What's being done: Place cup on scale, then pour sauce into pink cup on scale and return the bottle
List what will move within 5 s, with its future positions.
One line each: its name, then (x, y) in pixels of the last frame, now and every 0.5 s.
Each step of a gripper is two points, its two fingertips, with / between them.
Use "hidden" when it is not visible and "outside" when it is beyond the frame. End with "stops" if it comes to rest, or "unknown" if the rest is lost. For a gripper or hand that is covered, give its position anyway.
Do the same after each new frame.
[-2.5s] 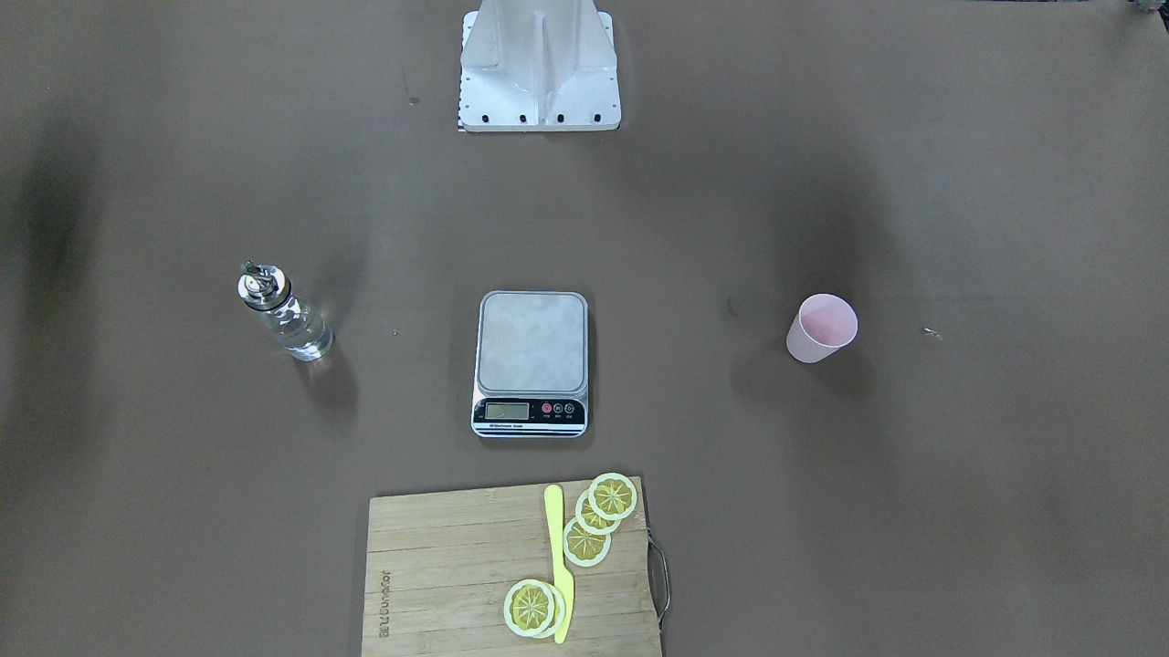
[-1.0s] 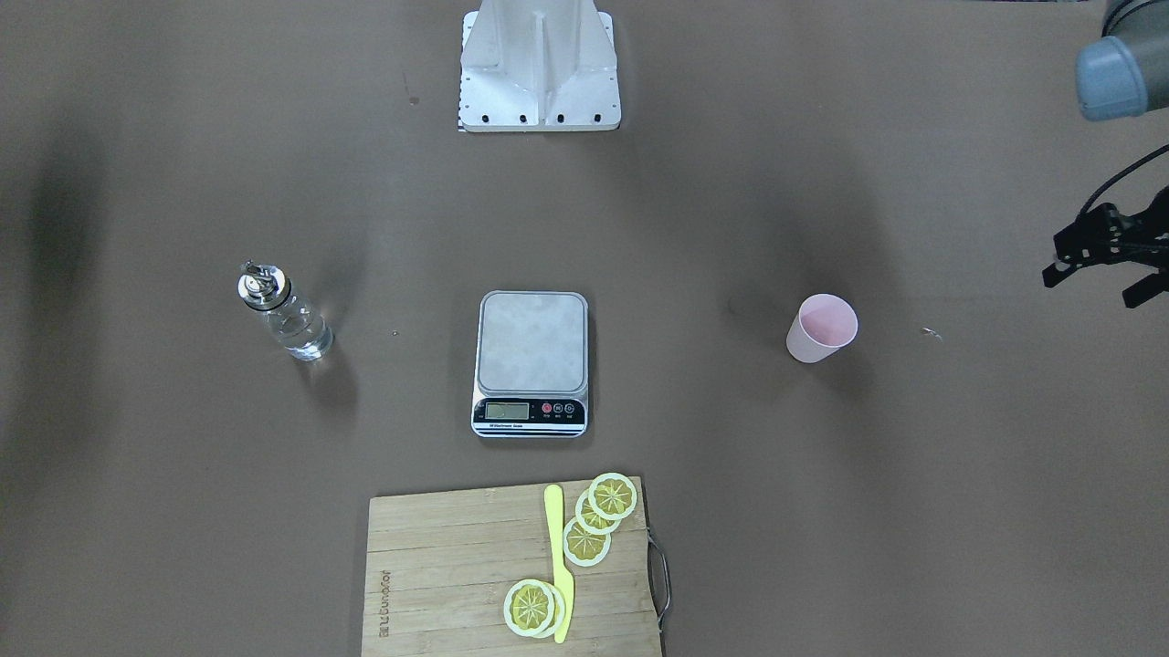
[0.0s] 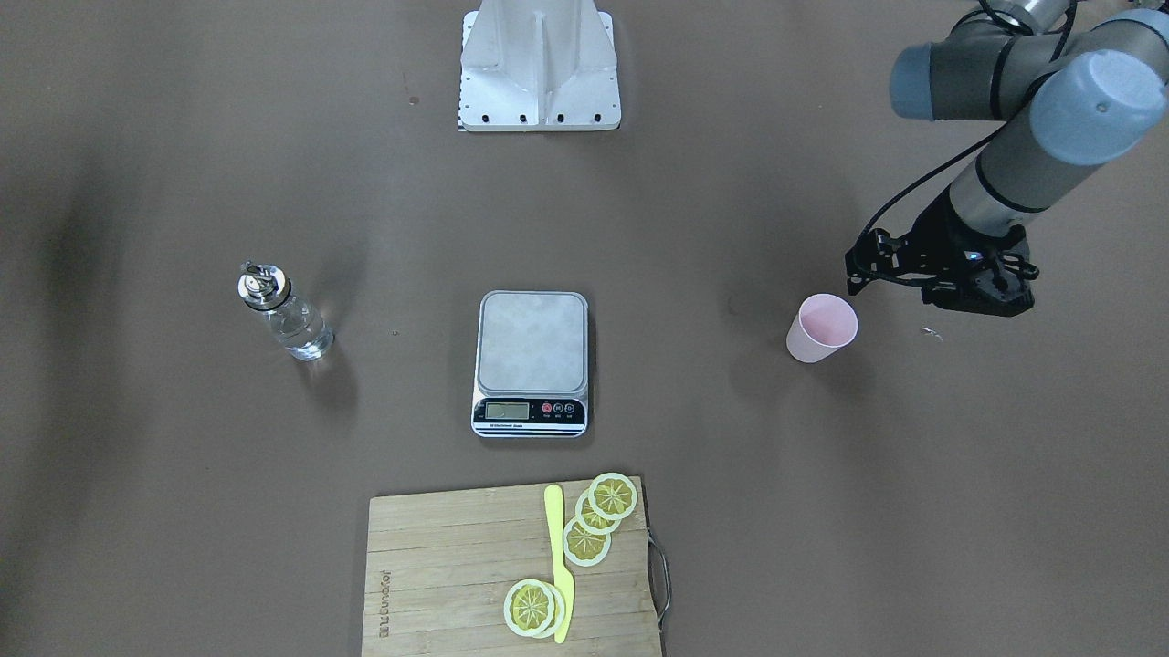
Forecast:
pink plastic cup: (820, 328) (820, 328) (820, 328) (820, 328) (820, 328) (818, 328) (790, 328) (762, 327) (670, 314) (573, 299) (555, 305)
robot's left gripper: (922, 299)/(853, 290) (902, 312)/(839, 304) (882, 324)/(836, 319) (872, 327)/(828, 324) (867, 334)/(829, 330) (855, 331)/(824, 328) (832, 327)/(830, 327) (783, 326)/(781, 326) (693, 308)/(691, 308) (602, 291)/(600, 292) (568, 299)/(566, 299)

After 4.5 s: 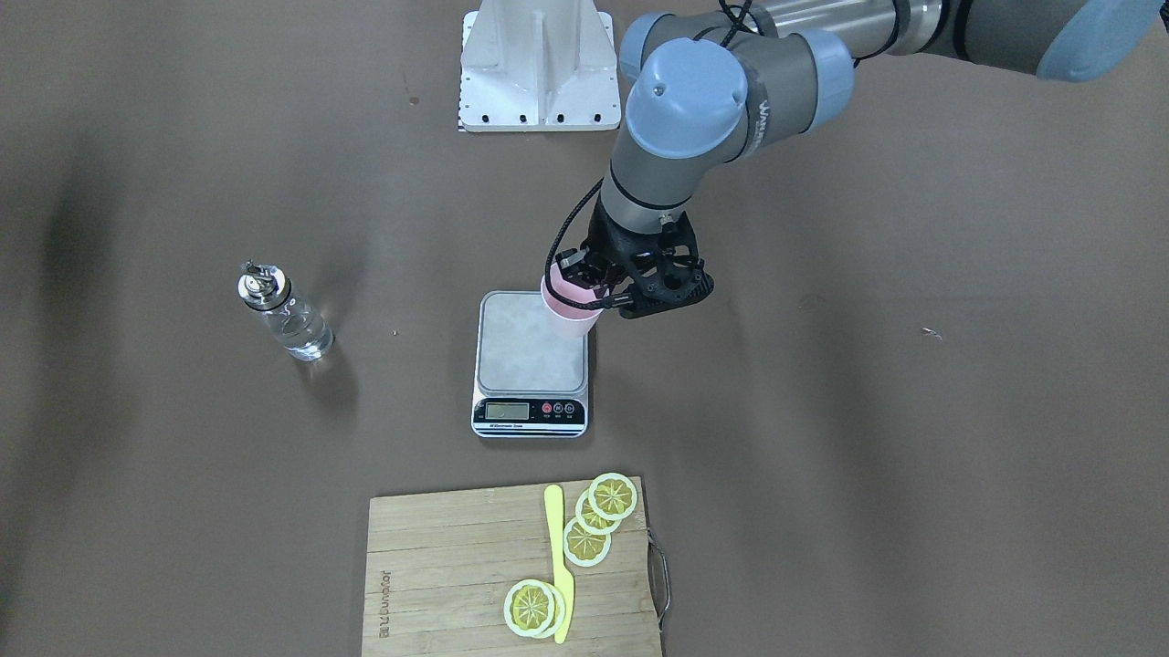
pink plastic cup: (574, 299) (555, 305) (537, 310) (524, 315) stops
robot's left gripper: (602, 291)/(601, 292) (568, 299)/(566, 299) (563, 300)/(561, 300) (551, 306)/(549, 306) (552, 308)/(548, 308) (568, 293)/(523, 301) (649, 277)/(579, 283) (786, 293)/(712, 290) (901, 316)/(824, 306) (933, 320)/(854, 309) (937, 321)/(858, 311)
robot's right gripper: outside outside outside outside outside outside outside outside (5, 256)/outside (85, 245)/(15, 292) (146, 254)/(78, 303)

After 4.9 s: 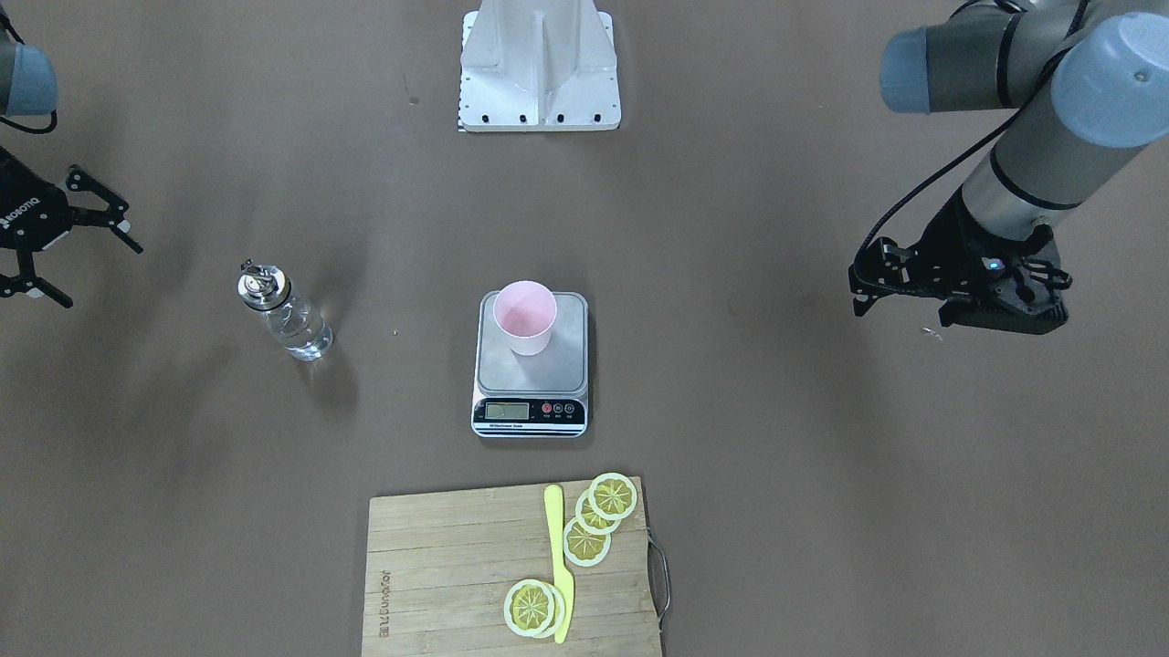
robot's right gripper: (135, 251)/(68, 301) (173, 263)/(102, 306) (195, 233)/(125, 276) (167, 234)/(91, 275) (192, 240)/(115, 280) (256, 232)/(187, 272) (279, 227)/(214, 267) (294, 234)/(229, 272) (303, 249)/(242, 289) (304, 255)/(242, 295) (289, 275)/(223, 313)

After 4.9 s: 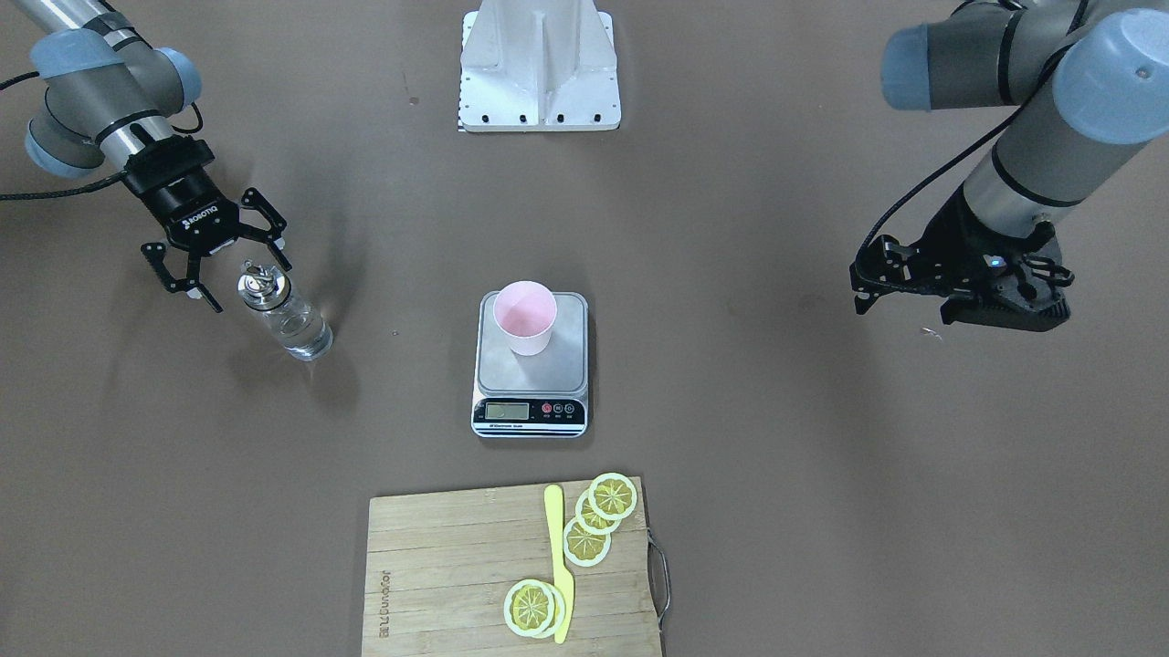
robot's right gripper: (289, 272)/(223, 311) (296, 281)/(230, 319) (311, 281)/(246, 319) (303, 291)/(235, 326) (296, 300)/(225, 331) (312, 298)/(241, 328) (327, 295)/(258, 326) (325, 297)/(256, 327) (327, 309)/(259, 338) (325, 317)/(258, 345) (332, 322)/(266, 350)

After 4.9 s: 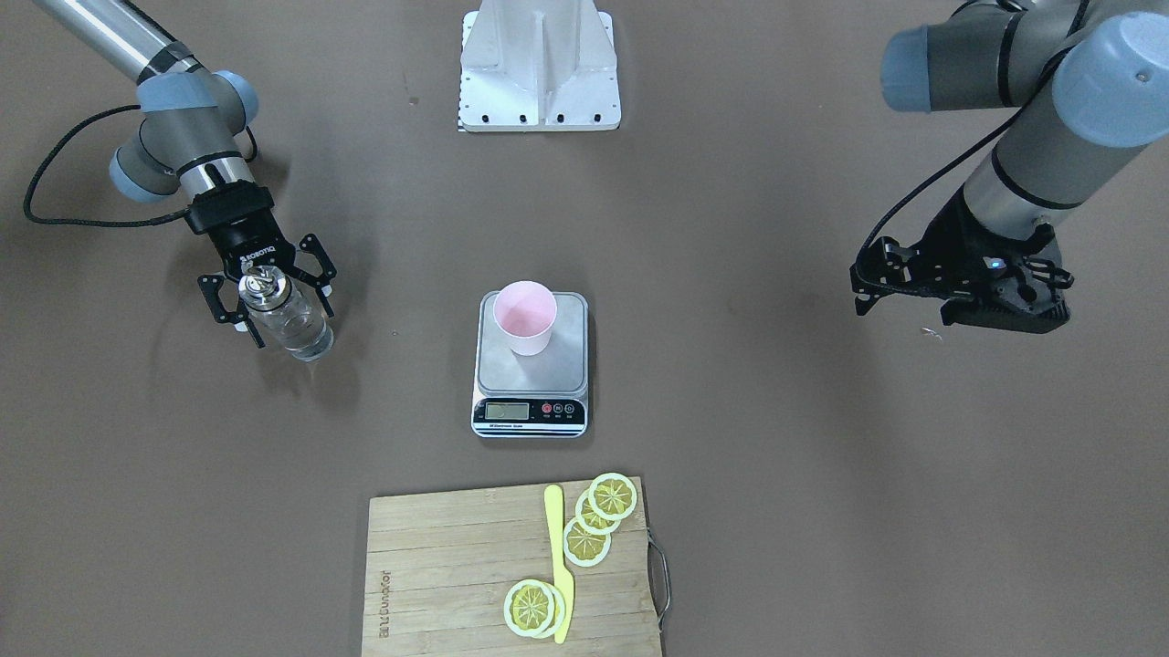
clear glass bottle with metal spout: (287, 314) (288, 314) (288, 314) (287, 316) (277, 322) (267, 318) (258, 293) (252, 272) (259, 264) (274, 256) (306, 252)
robot's left gripper: (938, 319)/(860, 309) (938, 320)/(860, 310) (938, 320)/(860, 310) (938, 320)/(860, 310) (938, 319)/(860, 309) (938, 319)/(860, 309) (939, 319)/(861, 309) (941, 318)/(863, 309) (958, 319)/(881, 306) (1005, 319)/(927, 300) (1049, 313)/(972, 291)
robot's right gripper: (331, 321)/(265, 349) (331, 324)/(267, 351) (329, 328)/(271, 352) (326, 331)/(276, 353) (317, 335)/(267, 356) (307, 343)/(253, 361) (298, 322)/(240, 337) (279, 295)/(218, 306) (274, 288)/(213, 296) (310, 283)/(254, 288) (330, 277)/(281, 281)

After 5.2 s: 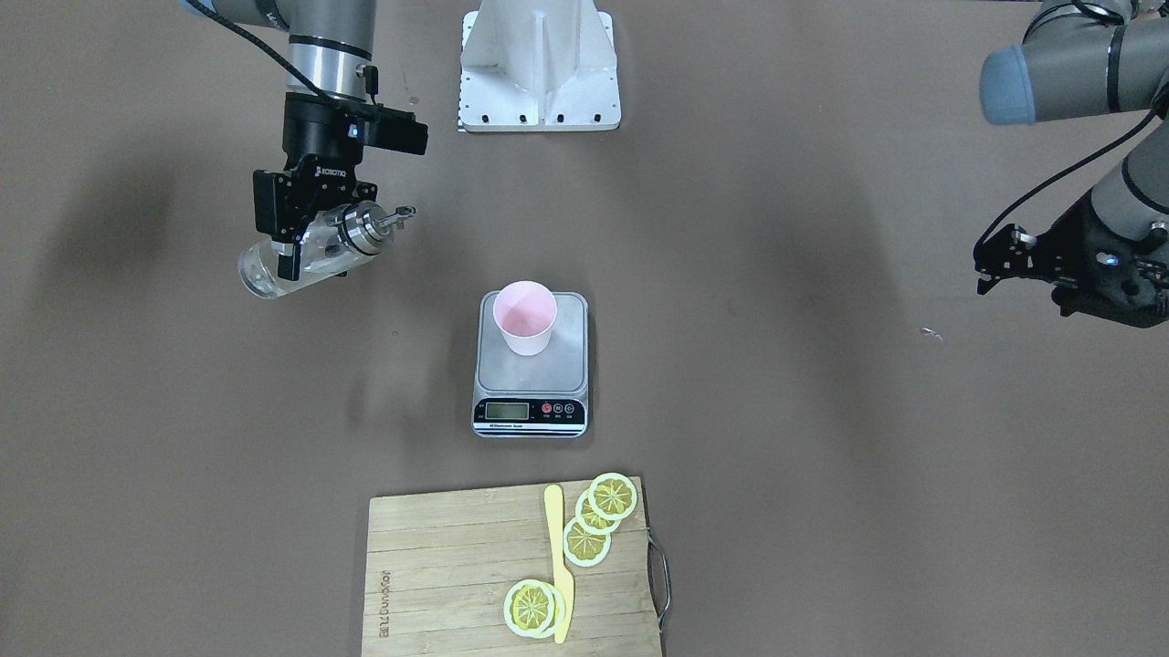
clear glass bottle with metal spout: (318, 250) (327, 254) (341, 274) (360, 291) (380, 298) (393, 302) (399, 302) (394, 299) stops
robot's left gripper: (1059, 311)/(982, 289) (1081, 308)/(1004, 286) (1098, 306)/(1023, 283) (1107, 307)/(1033, 282) stops
robot's right gripper: (332, 276)/(285, 278) (342, 279)/(299, 280) (350, 301)/(311, 302) (365, 318)/(329, 320) (388, 328)/(355, 329) (400, 329)/(371, 330) (399, 328)/(373, 328) (393, 324)/(370, 323) (388, 322)/(369, 320) stops

